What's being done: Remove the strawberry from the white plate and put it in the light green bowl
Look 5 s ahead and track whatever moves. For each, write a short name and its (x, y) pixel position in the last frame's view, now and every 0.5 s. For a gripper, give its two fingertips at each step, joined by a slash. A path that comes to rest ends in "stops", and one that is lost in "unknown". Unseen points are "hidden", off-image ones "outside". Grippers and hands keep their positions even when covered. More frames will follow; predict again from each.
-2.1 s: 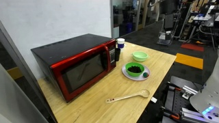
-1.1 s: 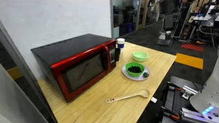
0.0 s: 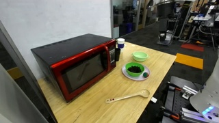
gripper: (163, 38)/(162, 41) (154, 46)/(151, 49) (150, 53)/(146, 56) (150, 53)/(146, 56) (150, 53)/(146, 56) (148, 55)/(146, 58) (152, 58)/(153, 61) (152, 60)/(154, 64) (150, 62)/(150, 66) (150, 65)/(150, 70) (149, 67)/(149, 72)

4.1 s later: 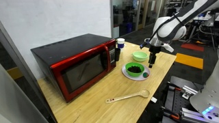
red toy strawberry with green top: (146, 75) (146, 75) (146, 75) (146, 75) (145, 75) (144, 75) (143, 75) (143, 74) (142, 73) (143, 68) (146, 63)
green bowl with dark contents: (135, 69) (135, 69) (135, 69) (135, 69) (135, 69) (134, 69) (134, 68) (133, 68) (133, 68) (131, 67) (130, 67)
gripper: (150, 63)/(150, 67) (150, 65)/(150, 70) (149, 67)/(149, 72) (148, 69)/(147, 74) (147, 71)/(146, 76) (147, 73)/(146, 78) (146, 75)/(145, 77) (145, 74)/(144, 77) (145, 73)/(144, 75) (144, 67)/(143, 70) (148, 63)/(147, 66)

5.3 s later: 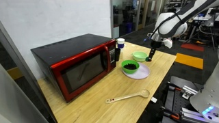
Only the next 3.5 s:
red toy strawberry with green top: (148, 59) (149, 50) (145, 50) (141, 52) (140, 55) stops
gripper: (150, 59)/(149, 61) (151, 49)/(149, 51) (147, 48)/(144, 50) (142, 52)/(139, 53) (142, 55)/(139, 56) (143, 53)/(137, 55) (142, 43)/(135, 45) (144, 34)/(139, 35)

